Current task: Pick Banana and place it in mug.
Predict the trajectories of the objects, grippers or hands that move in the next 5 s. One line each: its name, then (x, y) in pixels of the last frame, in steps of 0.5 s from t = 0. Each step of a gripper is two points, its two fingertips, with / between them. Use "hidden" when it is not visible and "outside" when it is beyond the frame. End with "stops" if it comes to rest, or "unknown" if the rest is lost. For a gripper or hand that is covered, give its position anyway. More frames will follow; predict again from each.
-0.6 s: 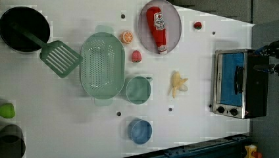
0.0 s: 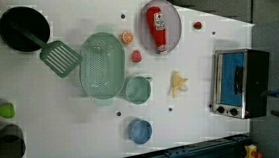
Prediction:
peeled yellow toy banana: (178, 84) (178, 84) (178, 84) (178, 84) (184, 83) (207, 81) (231, 79) (246, 81) (217, 86) (176, 91) (160, 92)
black robot gripper: (262, 93)/(271, 112) (223, 92)/(233, 104) (184, 91)/(196, 96) (172, 88)/(186, 91) (175, 87)/(180, 88) (194, 86)/(199, 87) (215, 85)/(220, 87) (228, 89)/(234, 90) (199, 94)/(205, 96) (161, 97)/(167, 100) (142, 96)/(150, 101)

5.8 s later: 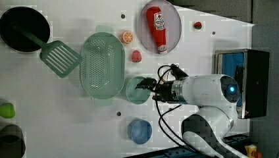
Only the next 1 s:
black robot gripper: (136, 88)/(153, 98) (178, 77)/(194, 92) (249, 66)/(258, 87)

